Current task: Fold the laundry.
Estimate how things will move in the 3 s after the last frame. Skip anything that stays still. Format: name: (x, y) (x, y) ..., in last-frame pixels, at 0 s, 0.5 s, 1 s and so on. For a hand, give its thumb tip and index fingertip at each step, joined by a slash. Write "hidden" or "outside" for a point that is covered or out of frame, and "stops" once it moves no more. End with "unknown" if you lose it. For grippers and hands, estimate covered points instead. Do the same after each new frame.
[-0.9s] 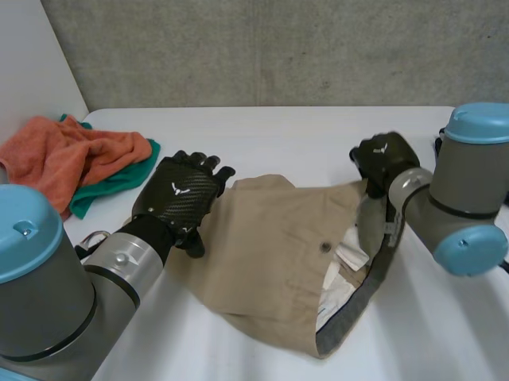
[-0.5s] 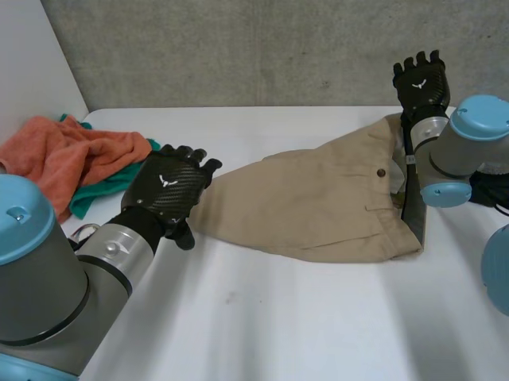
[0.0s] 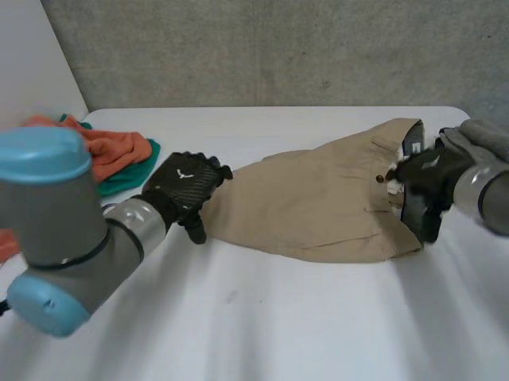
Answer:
khaki shorts: (318, 200) (325, 190) (332, 181) (301, 145) (288, 75) (278, 150) (272, 195)
left robot hand: (200, 240)/(230, 176) (207, 211)/(228, 169) (214, 181)/(226, 162) (190, 91)/(201, 76) outside outside (165, 256)/(185, 227)
right robot hand: (425, 240)/(388, 177) (412, 221)/(387, 182) (398, 202)/(387, 187) (387, 125)/(375, 102) outside outside (352, 242)/(336, 228)

